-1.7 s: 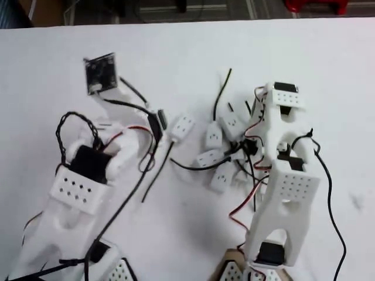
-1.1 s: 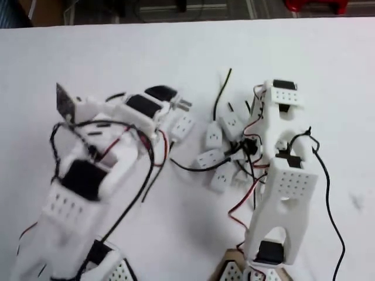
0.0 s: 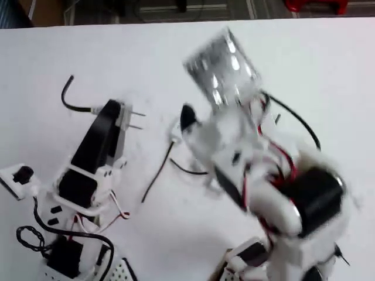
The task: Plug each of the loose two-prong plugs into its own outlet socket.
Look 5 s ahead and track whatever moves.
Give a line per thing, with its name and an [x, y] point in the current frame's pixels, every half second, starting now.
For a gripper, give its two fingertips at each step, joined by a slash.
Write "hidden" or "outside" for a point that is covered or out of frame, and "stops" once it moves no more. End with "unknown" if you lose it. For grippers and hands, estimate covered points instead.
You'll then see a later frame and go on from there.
white two-prong plug with black cord: [117, 115] [113, 107] [109, 100] [111, 99] [120, 101] [149, 112] [161, 137] [154, 151] [147, 150] hidden hidden
left gripper: [121, 112]/[114, 101] [116, 110]/[108, 100] [111, 108]/[101, 98] [116, 107]/[108, 99] [125, 108]/[121, 102] [148, 117]/[152, 114] [158, 134]/[167, 140] [152, 146]/[160, 153] [145, 143]/[154, 151] [152, 133]/[163, 142] [172, 119]/[184, 121]
right gripper: [186, 106]/[193, 114] [154, 97]/[161, 104] [122, 87]/[129, 95] [128, 75]/[135, 83] [157, 61]/[164, 69] [266, 53]/[273, 56] [296, 101]/[304, 102] [290, 124]/[298, 125] [283, 142]/[291, 144] [289, 153]/[297, 154] [291, 154]/[299, 156]

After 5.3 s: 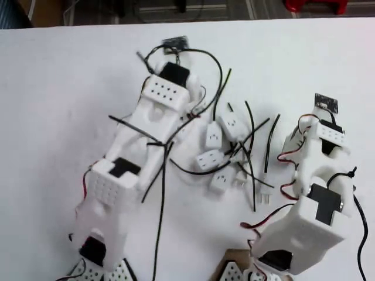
left gripper: [176, 115]/[188, 111] [183, 119]/[191, 110] [180, 118]/[188, 108] [178, 116]/[185, 106] [176, 115]/[182, 104] [172, 115]/[178, 104] [175, 118]/[180, 107] [173, 112]/[191, 119] [167, 112]/[210, 117] [165, 110]/[179, 138] [156, 116]/[167, 132]

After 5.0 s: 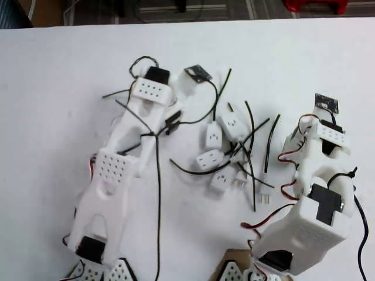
white outlet socket with black cord: [222, 179] [222, 179] [222, 179] [222, 179] [222, 179] [222, 179] [223, 178] [224, 178] [227, 179] [233, 183] [236, 184]
white two-prong plug with black cord: [231, 153] [231, 153] [231, 153] [231, 153] [231, 153] [231, 153] hidden hidden hidden hidden [205, 119]
white two-prong plug with black cord: [241, 177] [241, 177] [241, 177] [241, 177] [241, 177] [241, 177] [241, 177] [242, 177] [244, 178] [248, 179] [251, 179]
left gripper: [156, 116]/[167, 132] [143, 88]/[154, 102] [116, 65]/[128, 76] [120, 59]/[132, 74] [112, 57]/[122, 72] [123, 69]/[138, 87] [153, 98]/[166, 117] [187, 130]/[196, 150] [206, 151]/[213, 170] [205, 153]/[211, 172] [175, 144]/[182, 163]

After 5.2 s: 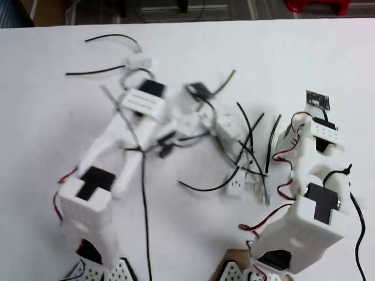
white two-prong plug with black cord: [205, 119] [154, 91] [146, 85] [146, 85] [146, 85] [146, 85] [146, 85] [141, 87] [134, 91] [129, 93] hidden
left gripper: [156, 138]/[163, 156] [83, 117]/[94, 131] [69, 127]/[82, 139] [74, 127]/[101, 136] [94, 104]/[135, 104] [124, 88]/[163, 78] [131, 85]/[163, 74] [130, 87]/[154, 78] [125, 91]/[140, 84] [115, 91]/[127, 91] [111, 95]/[123, 103]

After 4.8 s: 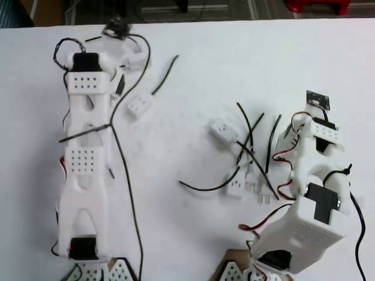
left gripper: [106, 89]/[118, 95] [117, 103]/[129, 115] [134, 144]/[142, 158] [136, 186]/[139, 200] [140, 195]/[141, 209] [141, 199]/[142, 222] [138, 200]/[138, 220] [137, 202]/[136, 220] [140, 204]/[138, 232] [148, 207]/[147, 233] [155, 211]/[153, 231]

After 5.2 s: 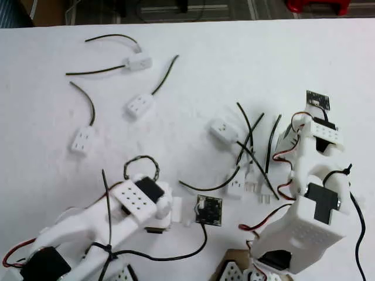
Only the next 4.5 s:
white two-prong plug with black cord: hidden hidden hidden hidden [192, 163] [189, 145] [180, 130] [169, 125] stops
left gripper: [156, 214]/[154, 232] [153, 211]/[151, 233] [150, 211]/[150, 228] [161, 200]/[163, 213] [177, 174]/[185, 185] [183, 141]/[195, 152] [173, 126]/[191, 136] [160, 122]/[183, 129] stops
right gripper: [285, 152]/[292, 153] [285, 152]/[292, 153] [285, 152]/[292, 153] [285, 152]/[292, 153] [285, 152]/[292, 153] [285, 152]/[292, 153] [290, 128]/[298, 130] [299, 90]/[308, 92] [220, 117]/[226, 114] [172, 133]/[176, 127]

